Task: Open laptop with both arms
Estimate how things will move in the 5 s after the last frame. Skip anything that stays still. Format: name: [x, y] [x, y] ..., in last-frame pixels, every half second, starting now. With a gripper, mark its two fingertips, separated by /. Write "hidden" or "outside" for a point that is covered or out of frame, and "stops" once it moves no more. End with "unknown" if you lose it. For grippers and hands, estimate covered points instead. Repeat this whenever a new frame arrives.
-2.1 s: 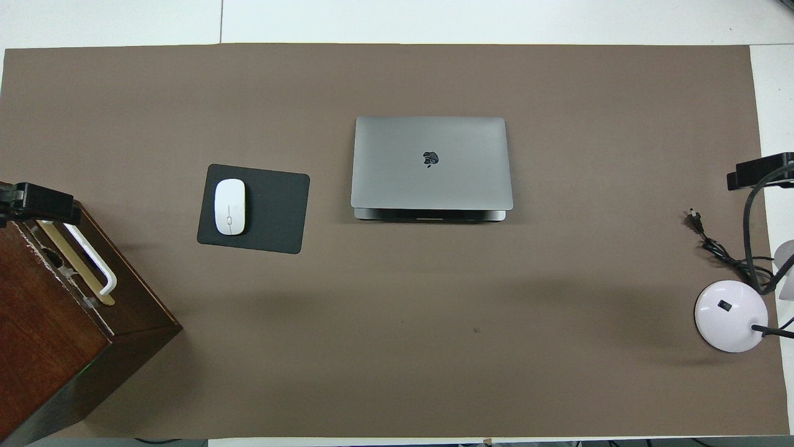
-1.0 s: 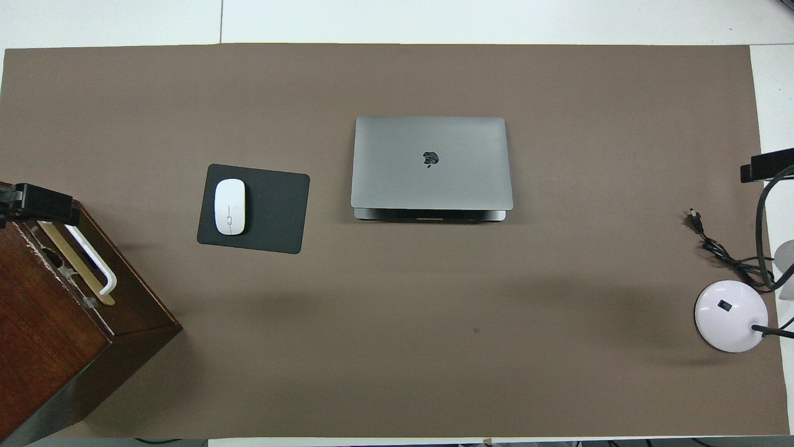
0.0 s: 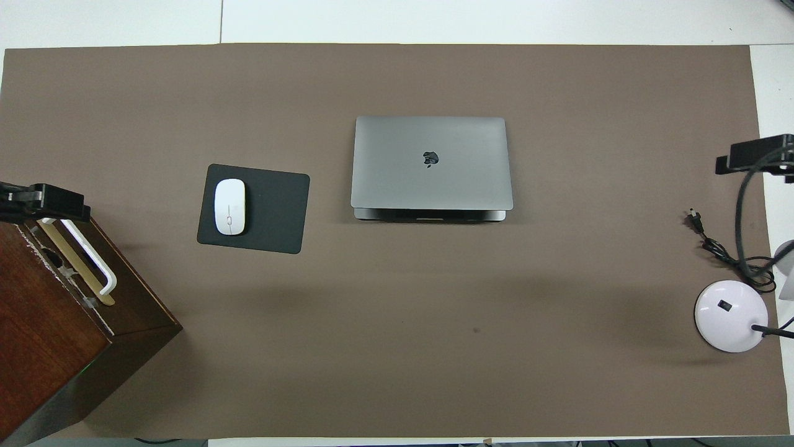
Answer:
robot's left gripper: [82, 214]/[20, 216] [74, 196]/[70, 196] [82, 180]/[82, 180] [176, 210]/[175, 210] [241, 248]/[241, 248] [283, 251]/[283, 251] [316, 244]/[316, 243] [334, 243]/[333, 243] [357, 236]/[357, 236] [365, 224]/[365, 224] [369, 213]/[369, 213]
robot's right gripper: [790, 173]/[724, 166] [600, 146]/[552, 100] [508, 123]/[478, 64] [469, 140]/[450, 90] [454, 174]/[441, 127] [439, 212]/[427, 168] [437, 222]/[426, 181] [435, 227]/[424, 186] [433, 231]/[422, 191] [437, 227]/[426, 188] [442, 213]/[430, 175]

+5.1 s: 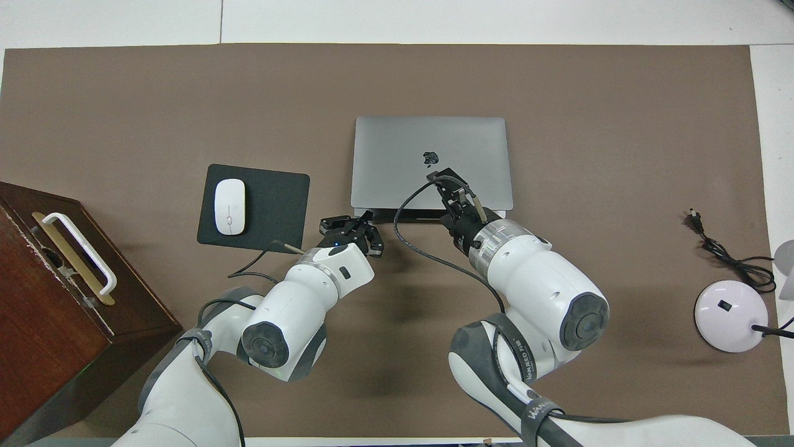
silver laptop: [432, 169] [432, 169] [432, 169] [432, 169] [432, 169] [432, 169] [432, 169] [432, 168] [432, 168] [432, 163] [432, 153]
robot's right gripper: [441, 211]/[429, 173] [435, 203]/[424, 165] [425, 219]/[414, 181] [424, 225]/[414, 188] [428, 216]/[418, 179] [431, 204]/[421, 167] [430, 196]/[419, 157] [426, 165]/[415, 122] [423, 132]/[413, 83] [422, 108]/[412, 55] [429, 85]/[422, 30]

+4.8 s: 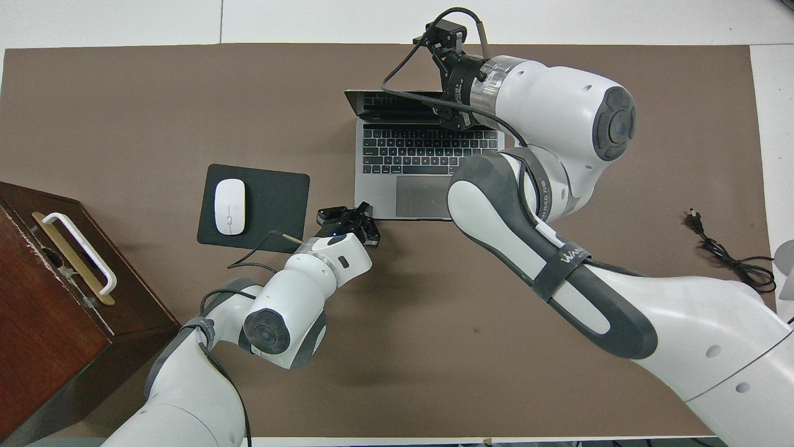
robot's left gripper: [366, 204]/[365, 204] [366, 204]/[365, 204] [366, 204]/[365, 204] [359, 189]/[359, 189] [336, 163]/[336, 163] [297, 159]/[297, 159] [218, 171]/[192, 169] [136, 177]/[77, 183] [83, 211]/[20, 219] [79, 218]/[12, 225] [72, 210]/[5, 217]
robot's right gripper: [425, 95]/[417, 41] [431, 78]/[424, 21] [430, 79]/[422, 23] [484, 104]/[459, 46] [676, 118]/[620, 86] [786, 115]/[716, 115] [775, 147]/[708, 149] [777, 154]/[711, 154] [767, 164]/[701, 162] stops

